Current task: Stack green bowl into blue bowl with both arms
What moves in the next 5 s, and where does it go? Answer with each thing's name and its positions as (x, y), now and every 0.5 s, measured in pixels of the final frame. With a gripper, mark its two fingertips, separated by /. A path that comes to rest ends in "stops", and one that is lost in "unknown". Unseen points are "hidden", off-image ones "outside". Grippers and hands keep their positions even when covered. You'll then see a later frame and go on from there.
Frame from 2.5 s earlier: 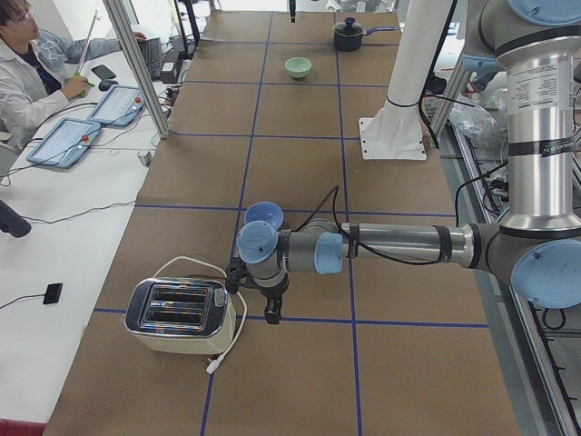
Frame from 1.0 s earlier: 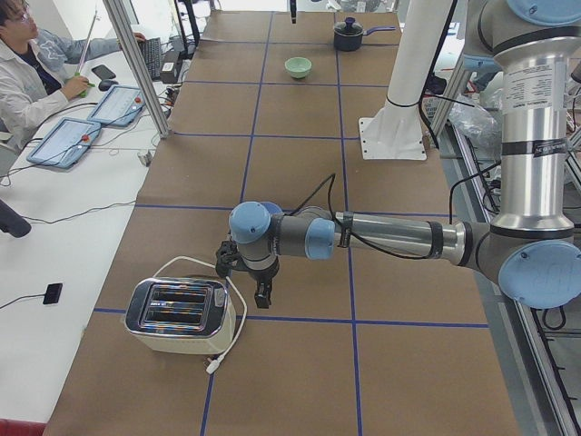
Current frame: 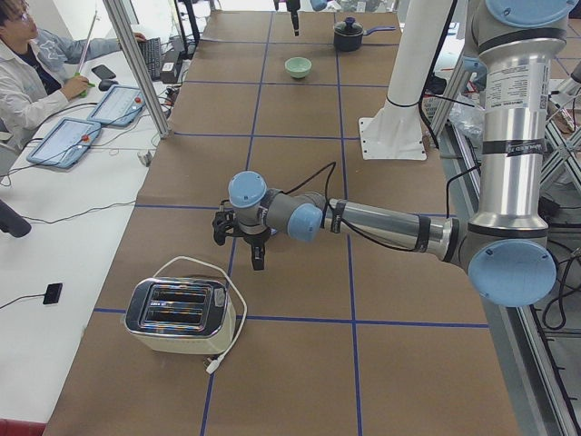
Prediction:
robot's left gripper: (261, 264)/(261, 237) (261, 255)/(261, 229) (263, 252)/(263, 226) (264, 250)/(264, 224) (265, 247)/(266, 222) (266, 243)/(266, 219) (265, 243)/(264, 220) (266, 244)/(266, 221) (267, 245)/(266, 224) (266, 238)/(265, 226) (266, 238)/(265, 230)
robot's right gripper: (297, 36)/(295, 29) (299, 49)/(297, 43) (297, 56)/(294, 50) (291, 58)/(288, 52) stops

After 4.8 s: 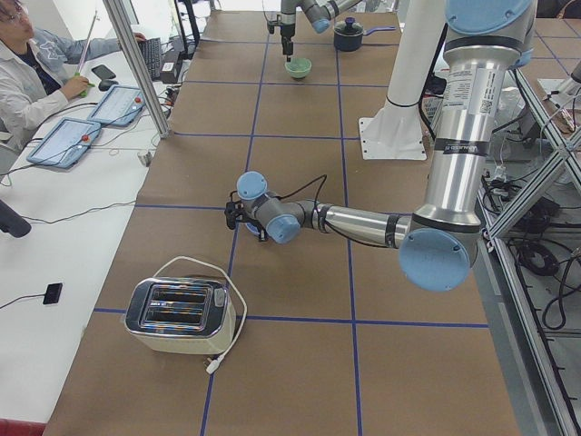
blue bowl: (264, 218) (264, 217) (262, 210) (260, 193) (265, 169) (274, 142) (287, 133) (297, 130) (300, 129) (304, 129) (306, 129)
robot's left gripper: (266, 238)/(265, 228) (265, 236)/(265, 231) (265, 230)/(265, 229) (263, 205)/(263, 204) (262, 172)/(262, 171) (277, 151)/(277, 150) (293, 143)/(293, 143) (302, 143)/(302, 142) (307, 141)/(307, 141) stops

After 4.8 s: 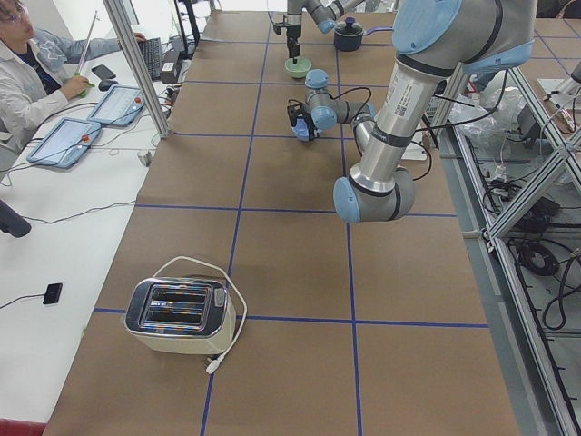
green bowl: (298, 67) (298, 67) (298, 67) (298, 67) (298, 67) (297, 68) (295, 68) (290, 70) (286, 71) (284, 75) (284, 82)
robot's left gripper: (311, 140)/(311, 139) (310, 139)/(310, 139) (309, 141)/(308, 136) (308, 140)/(305, 125) (302, 134)/(299, 118) (298, 135)/(296, 118) (295, 139)/(293, 122) (291, 155)/(291, 138) (289, 166)/(289, 148) (288, 166)/(288, 149) (286, 171)/(287, 154)
robot's right gripper: (295, 62)/(291, 57) (295, 62)/(291, 57) (295, 62)/(290, 57) (294, 62)/(291, 58) (294, 62)/(291, 60) (293, 62)/(292, 61) (292, 62)/(291, 61) (289, 63)/(289, 63) (283, 64)/(283, 64) (280, 67)/(280, 67) (280, 74)/(280, 73)

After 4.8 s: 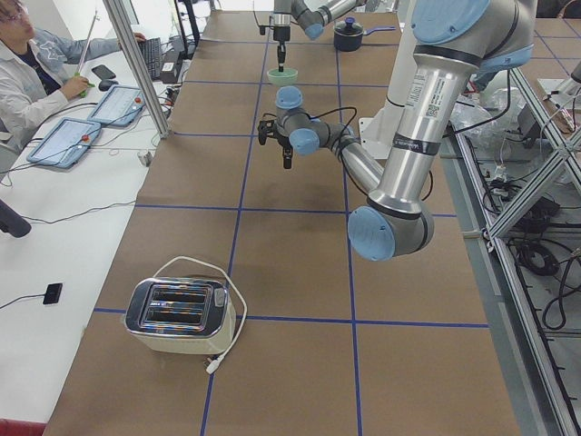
green bowl: (282, 77) (287, 88) (292, 98) (297, 106) (300, 111) (303, 115) (306, 119) (307, 120) stops
robot's left gripper: (287, 168)/(288, 151) (284, 177)/(286, 160) (280, 190)/(284, 172) (279, 198)/(283, 180) stops
robot's right gripper: (280, 71)/(280, 71) (281, 78)/(281, 78) (287, 88)/(287, 88) (296, 99)/(295, 99) (302, 105)/(302, 104) (302, 107)/(302, 107) (303, 109)/(303, 108) stops

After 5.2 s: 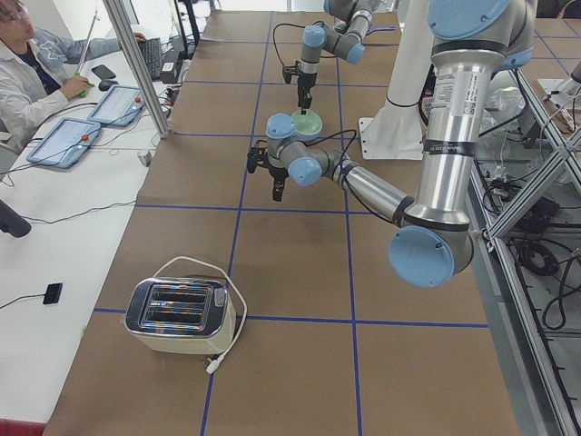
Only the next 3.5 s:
robot's left gripper: (278, 200)/(282, 181) (278, 200)/(282, 181) (278, 200)/(282, 181) (276, 200)/(280, 181) (265, 215)/(272, 195) (251, 259)/(260, 236) (257, 293)/(266, 265) (265, 306)/(272, 277)
robot's right gripper: (303, 113)/(300, 106) (304, 113)/(300, 103) (299, 107)/(295, 96) (287, 87)/(285, 79) (276, 74)/(276, 66) (268, 52)/(270, 43) (274, 33)/(276, 23) (283, 20)/(286, 12)

